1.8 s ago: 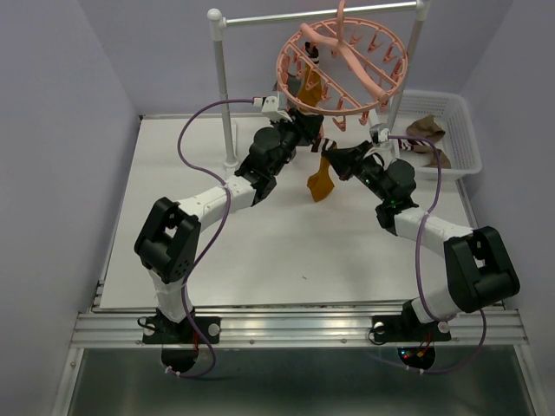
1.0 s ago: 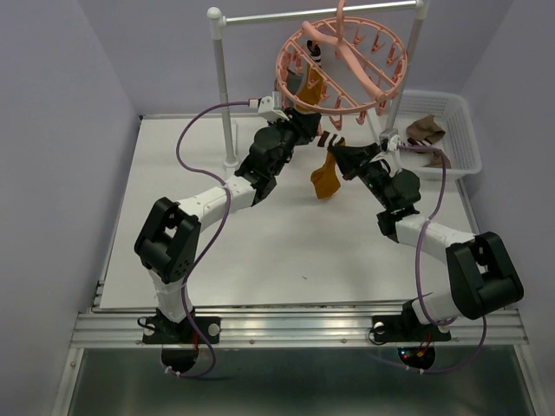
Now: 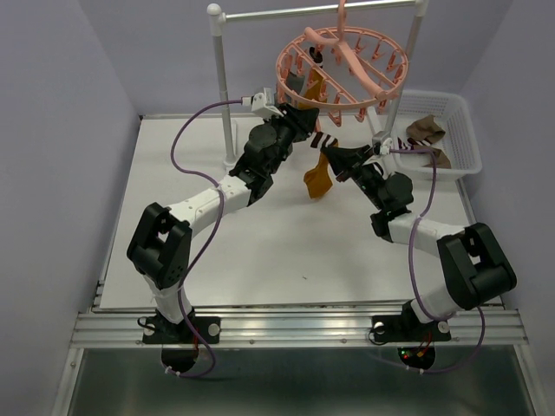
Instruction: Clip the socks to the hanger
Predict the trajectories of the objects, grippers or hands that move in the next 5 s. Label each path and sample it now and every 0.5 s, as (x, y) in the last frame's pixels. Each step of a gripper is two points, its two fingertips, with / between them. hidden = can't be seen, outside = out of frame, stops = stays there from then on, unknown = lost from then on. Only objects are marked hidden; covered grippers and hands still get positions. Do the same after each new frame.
pink round clip hanger: (342, 69) (342, 69) (342, 69) (342, 69) (342, 73) (343, 78) stops
mustard sock with striped cuff: (320, 170) (319, 170) (318, 169) (316, 168) (316, 167) (311, 163) (290, 149) (275, 131) (285, 127) (292, 124) (292, 124)
mustard sock with striped cuff: (311, 86) (312, 86) (312, 86) (312, 86) (314, 88) (317, 90) (326, 91) (356, 100) (369, 104) (378, 107) (378, 109)
grey sock: (293, 92) (293, 92) (293, 92) (293, 92) (294, 92) (296, 92) (296, 91) (298, 95) (308, 93) (316, 92) (314, 91)
robot's left gripper: (309, 110)/(315, 108) (308, 111)/(314, 109) (309, 111)/(315, 109) (309, 113)/(315, 111) (304, 115)/(318, 110) (298, 115)/(321, 108) (272, 107)/(295, 97) (246, 95)/(271, 83) (238, 103)/(264, 92) (260, 113)/(286, 118) (286, 111)/(309, 124)
robot's right gripper: (323, 146)/(323, 146) (323, 144)/(323, 144) (320, 144)/(320, 144) (319, 141)/(319, 141) (317, 140)/(317, 140) (311, 143)/(324, 134) (323, 148)/(348, 141) (340, 164)/(369, 162) (350, 150)/(381, 147) (350, 139)/(382, 138) (345, 136)/(376, 132)

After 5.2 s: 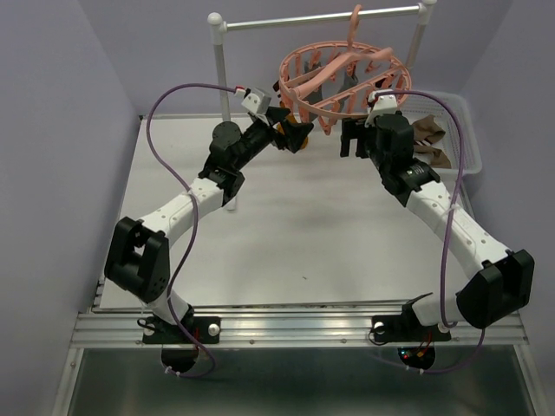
robot's left gripper: (289, 109)/(311, 123) (288, 113)/(305, 125) (290, 105)/(307, 117) (295, 105)/(311, 114) (297, 106)/(313, 114) (298, 104)/(313, 111) (302, 105)/(312, 109) (304, 106)/(312, 109) (303, 106)/(311, 109) (300, 105)/(314, 111) (295, 106)/(312, 113)
robot's right gripper: (343, 135)/(374, 131) (340, 134)/(371, 129) stops

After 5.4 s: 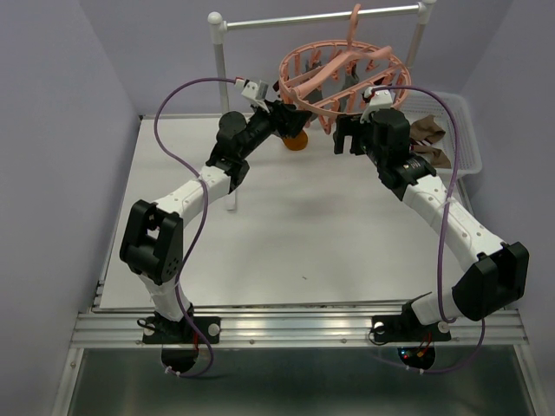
robot's left gripper: (295, 106)/(311, 112) (299, 107)/(315, 112) (294, 107)/(311, 109) (295, 106)/(310, 108) (297, 106)/(309, 108) (296, 105)/(310, 106) (295, 100)/(305, 100) (294, 101)/(304, 101) (292, 110)/(302, 110) stops
robot's right gripper: (335, 134)/(365, 129) (334, 134)/(364, 131) (334, 135)/(363, 131) (333, 135)/(363, 131) (333, 135)/(363, 131) (332, 135)/(361, 131) (331, 135)/(361, 132) (331, 136)/(360, 133) (331, 136)/(360, 132) (329, 168)/(350, 142) (315, 107)/(337, 80)

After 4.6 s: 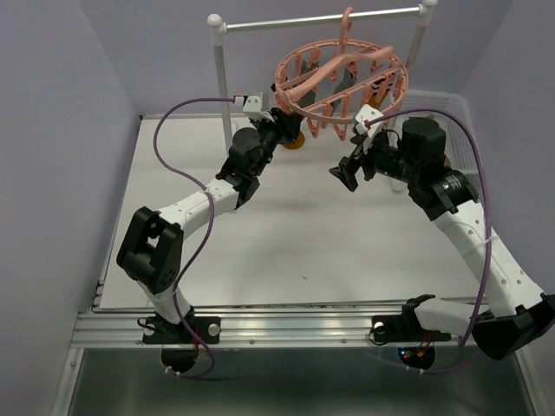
mustard sock with striped cuff: (290, 124) (290, 123) (290, 123) (294, 123) (297, 122) (299, 122) (301, 120) stops
grey sock: (308, 91) (311, 92) (310, 91) (318, 94) stops
robot's left gripper: (292, 113)/(301, 113) (292, 113)/(301, 113) (294, 114)/(303, 114) (284, 119)/(304, 122) (270, 126)/(290, 137) (288, 109)/(303, 120) (294, 97)/(311, 107) (283, 99)/(301, 111) (285, 103)/(300, 118) (294, 99)/(308, 112) (298, 98)/(310, 109)
robot's right gripper: (328, 169)/(348, 140) (311, 112)/(332, 86) (317, 127)/(323, 117) (317, 119)/(320, 114) (317, 118)/(320, 113) (316, 114)/(319, 110) stops

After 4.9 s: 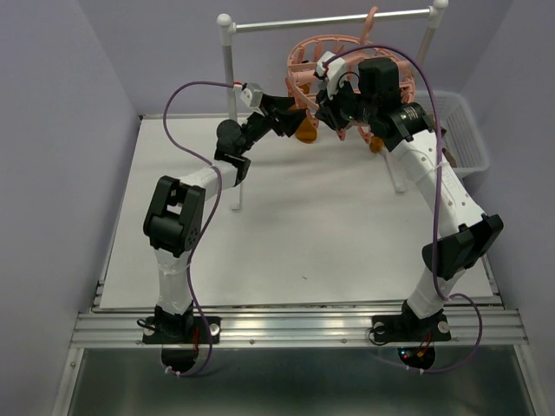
robot's left gripper: (297, 98)/(309, 109) (298, 96)/(310, 106) (299, 89)/(310, 98) (301, 91)/(308, 97) (303, 91)/(310, 96) (303, 98)/(312, 102) (302, 102)/(311, 106) (302, 102)/(311, 106) (291, 99)/(300, 102) stops
robot's right gripper: (317, 113)/(321, 109) (317, 113)/(321, 109) (317, 113)/(321, 109) (317, 113)/(321, 109) (318, 111)/(322, 107) (329, 119)/(347, 107) (346, 113)/(379, 94) (443, 110)/(475, 126) (426, 129)/(447, 147) (424, 125)/(441, 142) (422, 122)/(438, 138)

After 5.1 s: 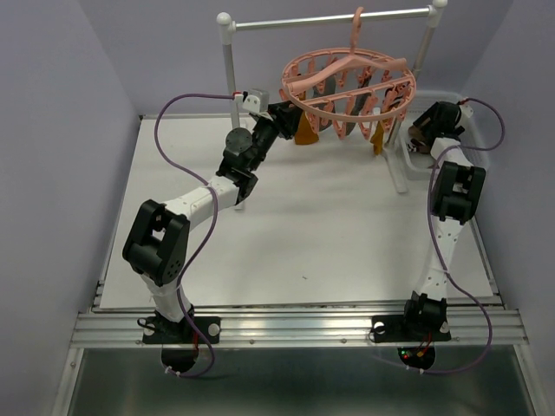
brown sock with striped cuff: (427, 132) (425, 131) (429, 135) (433, 140) (434, 141) hidden (417, 140) stops
robot's right gripper: (423, 122)/(438, 138) (430, 125)/(430, 125) (466, 108)/(466, 108) (464, 112)/(464, 112) (468, 107)/(468, 107) (413, 116)/(424, 120) (430, 125)/(441, 139) (425, 134)/(432, 146) (427, 141)/(434, 153) (430, 140)/(437, 152) (429, 146)/(435, 155)

